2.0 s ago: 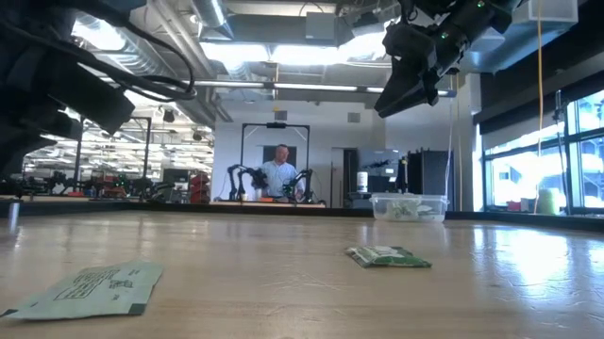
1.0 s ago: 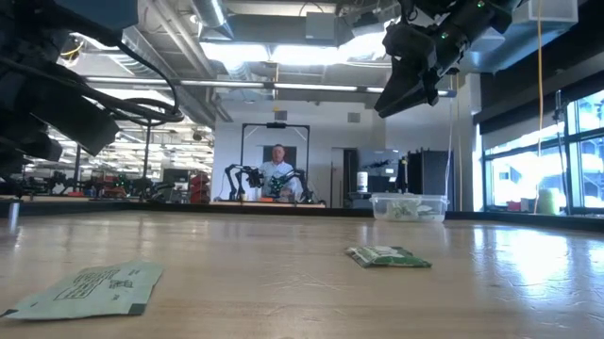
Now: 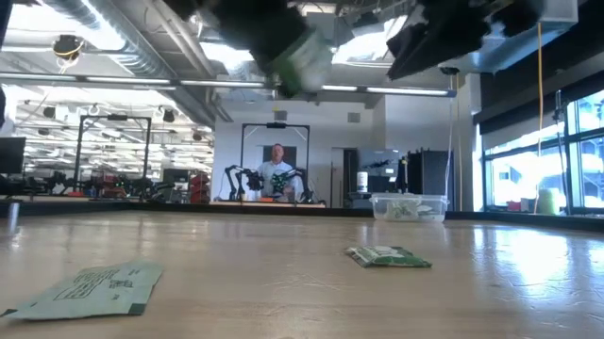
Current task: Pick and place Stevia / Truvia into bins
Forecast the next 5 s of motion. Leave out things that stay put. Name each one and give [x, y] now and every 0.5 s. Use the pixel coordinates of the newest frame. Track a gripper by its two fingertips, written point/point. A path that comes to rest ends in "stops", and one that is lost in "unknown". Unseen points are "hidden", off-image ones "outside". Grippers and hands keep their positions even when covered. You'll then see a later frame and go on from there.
green sweetener packet: [302, 64] hidden hidden hidden hidden hidden [379, 9] [391, 120] [396, 176] [398, 193] [398, 199]
robot's left gripper: [311, 56]/[310, 56] outside outside outside outside outside [353, 4]/outside [295, 121]/[290, 117] [293, 124]/[290, 120] [287, 126]/[283, 122] [286, 122]/[281, 117]
robot's right gripper: [406, 69]/[391, 76] outside outside outside outside outside [391, 7]/[390, 8] [396, 113]/[396, 113] [402, 168]/[402, 168] [401, 191]/[403, 192] [396, 160]/[401, 162]

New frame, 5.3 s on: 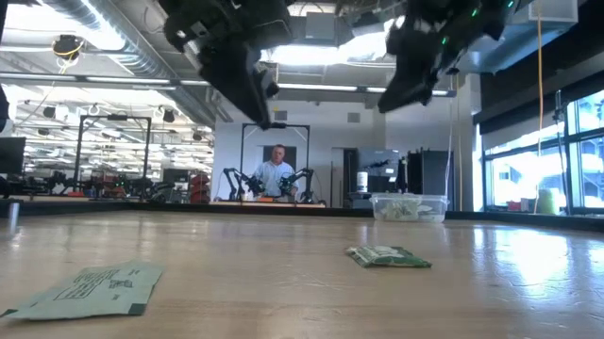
green and white sweetener packet: [388, 256] [388, 256] [388, 256] [384, 256] [377, 254] [379, 228] [392, 161] [400, 133] [401, 180] [402, 195] [403, 202]
robot's left gripper: [265, 128]/[259, 123] [225, 174]/[221, 171] [279, 145]/[275, 142] [295, 118]/[291, 115] [295, 119]/[291, 116] [295, 119]/[291, 116] [291, 123]/[287, 120] [291, 124]/[286, 122] [290, 125]/[286, 122] [287, 129]/[282, 126] [282, 123]/[276, 120]
robot's right gripper: [380, 108]/[382, 114] [379, 81]/[369, 91] [388, 183]/[372, 185] [385, 229]/[368, 226] [386, 257]/[380, 255] [381, 250]/[380, 250] [389, 110]/[389, 110] [409, 122]/[409, 122] [403, 170]/[403, 170] [405, 191]/[407, 191] [396, 162]/[405, 162]

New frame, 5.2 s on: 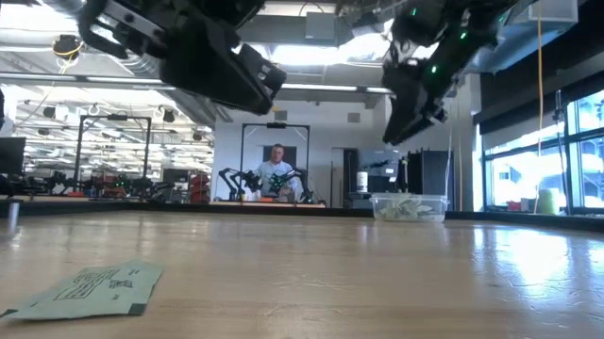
pale green sweetener packet: [93, 291] [93, 291] [95, 289] [98, 284] [96, 274] [138, 219] [213, 142] [296, 68] [317, 53] [327, 30] [327, 28]
robot's left gripper: [265, 109]/[256, 105] [209, 100]/[172, 86] [178, 207]/[131, 203] [155, 281]/[120, 288] [114, 298]/[94, 302] [120, 252]/[120, 252] [262, 116]/[262, 116] [301, 53]/[301, 54] [305, 47]/[305, 47] [317, 26]/[317, 26] [318, 24]/[318, 24]
robot's right gripper: [386, 142]/[393, 144] [362, 92]/[366, 102] [357, 85]/[362, 96] [358, 86]/[363, 98] [359, 87]/[363, 99] [360, 88]/[364, 100] [361, 86]/[365, 98] [356, 67]/[356, 78] [344, 43]/[344, 56] [337, 30]/[340, 47] [338, 36]/[339, 41]

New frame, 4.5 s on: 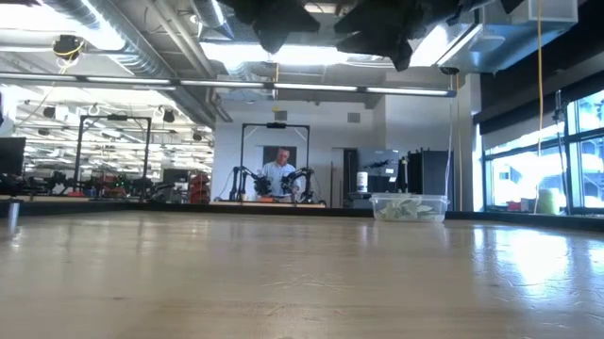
pale green sweetener packet: [327, 30] [327, 28] [326, 30] [354, 94] [383, 159] [396, 195] [396, 203] stops
robot's left gripper: [317, 26]/[317, 26] [318, 24]/[318, 24] [304, 25]/[310, 31] outside [283, 7]/[282, 0] [281, 33]/[281, 27] [273, 35]/[273, 29] [207, 33]/[205, 26] [173, 57]/[172, 51] [169, 72]/[168, 67] [169, 68]/[168, 63]
robot's right gripper: [337, 30]/[340, 47] [338, 36]/[339, 41] [340, 41]/[340, 41] [391, 125]/[391, 125] [407, 163]/[408, 163] [406, 189]/[407, 189] [424, 172]/[433, 171] [424, 114]/[430, 119] [442, 114]/[448, 121] [457, 114]/[462, 121] [465, 105]/[468, 114]

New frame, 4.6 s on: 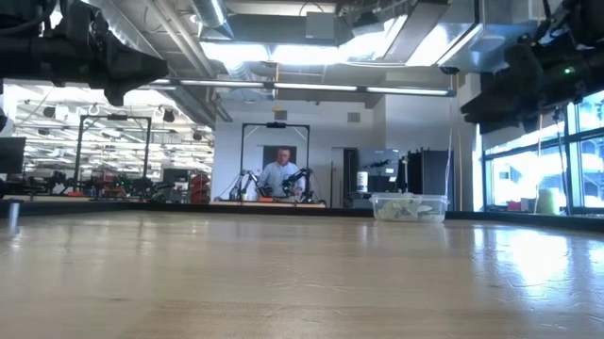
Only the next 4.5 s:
robot's left gripper: [169, 73]/[168, 68] [169, 66]/[168, 61] [171, 76]/[170, 71] [171, 87]/[171, 83] [166, 96]/[168, 94] [161, 102]/[164, 101] stops

